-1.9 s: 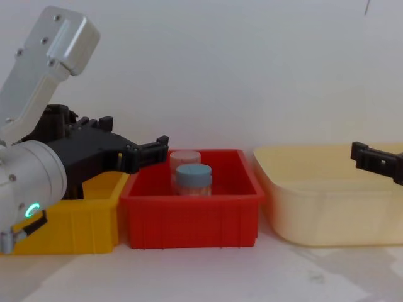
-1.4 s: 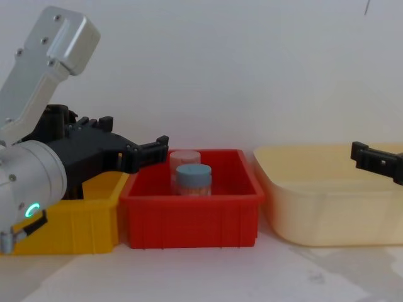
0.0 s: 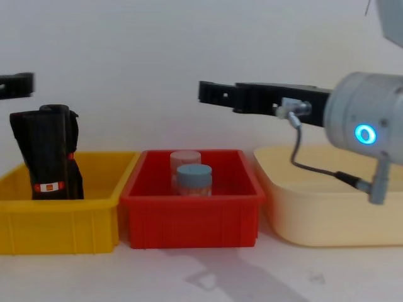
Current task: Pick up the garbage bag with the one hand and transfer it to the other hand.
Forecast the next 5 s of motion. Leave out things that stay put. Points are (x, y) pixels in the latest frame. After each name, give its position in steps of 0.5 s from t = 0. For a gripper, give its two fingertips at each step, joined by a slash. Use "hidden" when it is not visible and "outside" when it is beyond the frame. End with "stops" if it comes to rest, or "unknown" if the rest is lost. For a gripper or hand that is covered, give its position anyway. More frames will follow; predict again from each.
black garbage bag roll: (46, 171) (46, 171) (46, 171) (46, 171) (51, 171) (59, 171) (62, 169) (75, 141) (91, 106) (113, 82) (160, 73)
left gripper: (31, 86)/(29, 82) outside (23, 124)/(5, 123) (50, 136)/(19, 133) (68, 138)/(38, 135) (84, 136)/(60, 137) (88, 134)/(66, 137) (102, 107)/(80, 109) (119, 72)/(98, 74) (139, 48)/(118, 49) (180, 36)/(162, 37)
right gripper: (201, 92)/(239, 93) (179, 89)/(215, 90) (177, 97)/(211, 98) (182, 102)/(215, 104) (189, 104)/(222, 106) (195, 105)/(228, 107) (197, 106)/(230, 108) (197, 106)/(230, 108) (198, 106)/(230, 108) (198, 102)/(232, 104) (209, 76)/(267, 79)

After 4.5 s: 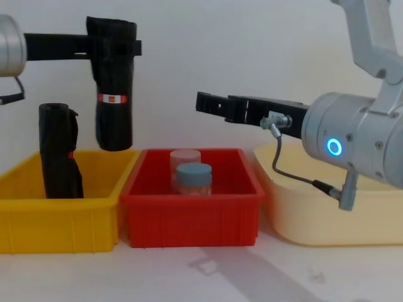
black garbage bag roll: (113, 82) (160, 73) (215, 61) (235, 52) (240, 49) (240, 48) (235, 47) (233, 47) (233, 47) (239, 46) (273, 42)
left gripper: (139, 48)/(118, 49) (180, 36)/(162, 37) (230, 21)/(211, 18) (250, 12)/(229, 7) (255, 8)/(233, 3) (257, 6)/(235, 2) (257, 6)/(235, 1) (259, 5)/(233, 1) (260, 5)/(231, 0) (261, 4)/(228, 0) (264, 3)/(219, 0)
right gripper: (198, 102)/(232, 104) (209, 76)/(267, 79) (222, 77)/(279, 75) (223, 84)/(281, 76) (220, 80)/(277, 70) (210, 73)/(262, 62) (209, 67)/(252, 59) (209, 65)/(248, 58) (209, 65)/(246, 57) (215, 63)/(252, 56) (249, 60)/(288, 52)

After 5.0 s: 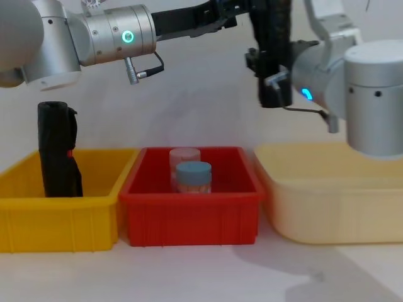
black garbage bag roll: (273, 42) (345, 77) (384, 184) (391, 205) stops
right gripper: (249, 60)/(288, 52) (317, 63)/(365, 53) (334, 66)/(392, 51) (315, 71)/(372, 55) (288, 78)/(340, 60) (257, 91)/(304, 70) (219, 125)/(258, 100) (206, 148)/(242, 123) (195, 157)/(231, 134) (185, 164)/(220, 143) (179, 172)/(212, 153)

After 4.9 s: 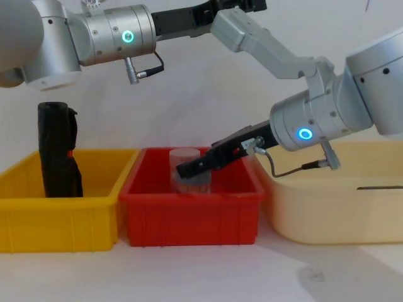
blue-lidded jar: (194, 193) (194, 193) (194, 192) (195, 192) (210, 175) (236, 149) (275, 126) (319, 113) (334, 159) (341, 180) (343, 181)
red plastic bin: (192, 198) (192, 198) (192, 198) (192, 198) (195, 197) (200, 197) stops
right gripper: (179, 171)/(214, 151) (175, 178)/(206, 160) (174, 180)/(200, 165) (175, 180)/(194, 168) (193, 163)/(209, 154) (221, 135)/(236, 128) (262, 109)/(277, 104) (307, 94)/(327, 88) (330, 89)/(357, 81) (336, 88)/(365, 79) (338, 88)/(367, 79)

